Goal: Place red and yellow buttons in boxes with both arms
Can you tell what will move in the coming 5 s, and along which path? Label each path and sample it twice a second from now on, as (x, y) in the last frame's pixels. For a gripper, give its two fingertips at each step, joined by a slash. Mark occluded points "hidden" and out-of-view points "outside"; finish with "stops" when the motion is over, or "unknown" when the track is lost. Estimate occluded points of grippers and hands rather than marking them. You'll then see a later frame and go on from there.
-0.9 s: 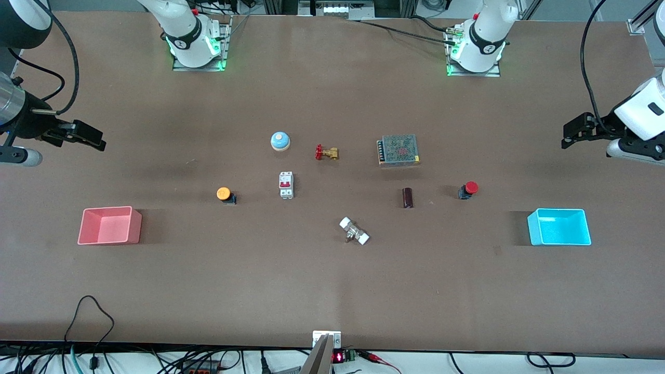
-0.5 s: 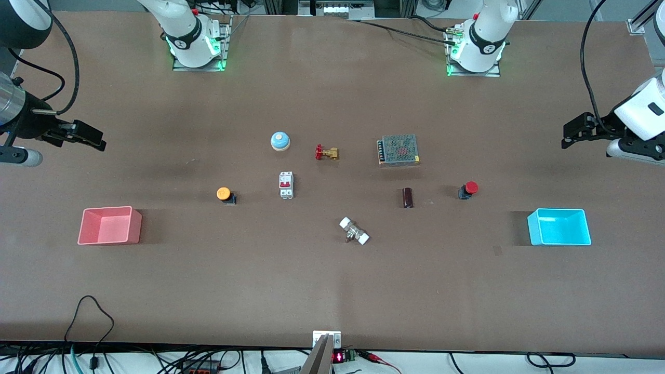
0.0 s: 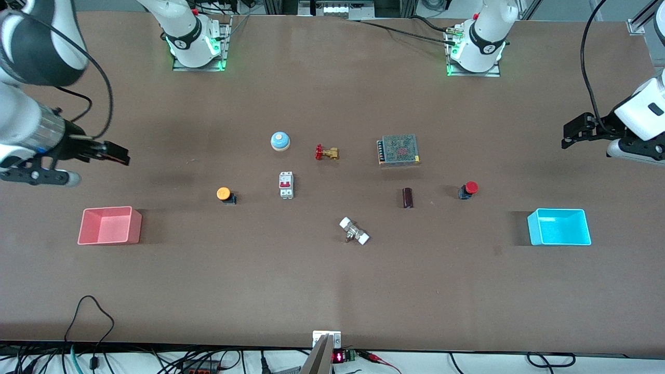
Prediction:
yellow push button: (226, 195) (226, 195) (226, 195) (226, 195) (226, 195) (226, 195) (225, 195) (207, 199) (148, 206) (104, 217) (105, 226)
red push button: (469, 190) (469, 190) (469, 190) (469, 190) (469, 190) (469, 190) (469, 190) (469, 190) (484, 192) (529, 204) (555, 217)
robot's left gripper: (564, 146)/(605, 153) (565, 145)/(606, 152) (566, 144)/(607, 152) (566, 144)/(607, 152) (534, 152)/(569, 160) (486, 185)/(515, 191) (459, 186)/(486, 191) (456, 186)/(479, 190) (467, 191)/(478, 192) (531, 204)/(543, 205) (552, 219)/(564, 220)
robot's right gripper: (89, 158)/(125, 161) (142, 180)/(173, 180) (184, 190)/(213, 190) (198, 194)/(225, 194) (203, 195)/(230, 193) (208, 196)/(233, 194) (216, 197)/(229, 196) (212, 201)/(223, 200) (134, 210)/(147, 207) (90, 219)/(103, 214) (95, 230)/(107, 226)

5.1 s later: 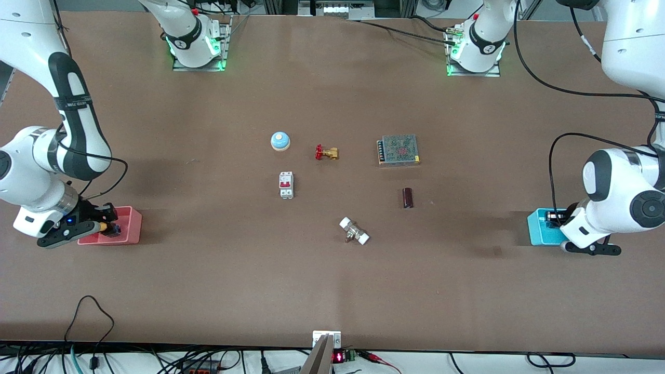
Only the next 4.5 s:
robot's left gripper: (550, 219)/(561, 220) (546, 221)/(557, 221) (541, 221)/(562, 222) (557, 219)/(590, 224) (571, 180)/(610, 188) (571, 152)/(614, 160) (563, 154)/(605, 160) (560, 142)/(602, 148) (554, 141)/(595, 148) (562, 142)/(603, 148)
robot's right gripper: (99, 230)/(111, 226) (107, 229)/(119, 224) (106, 229)/(122, 223) (101, 230)/(124, 221) (89, 218)/(115, 207) (117, 179)/(152, 174) (78, 160)/(118, 159) (69, 150)/(109, 150) (68, 148)/(108, 147) (69, 141)/(110, 139)

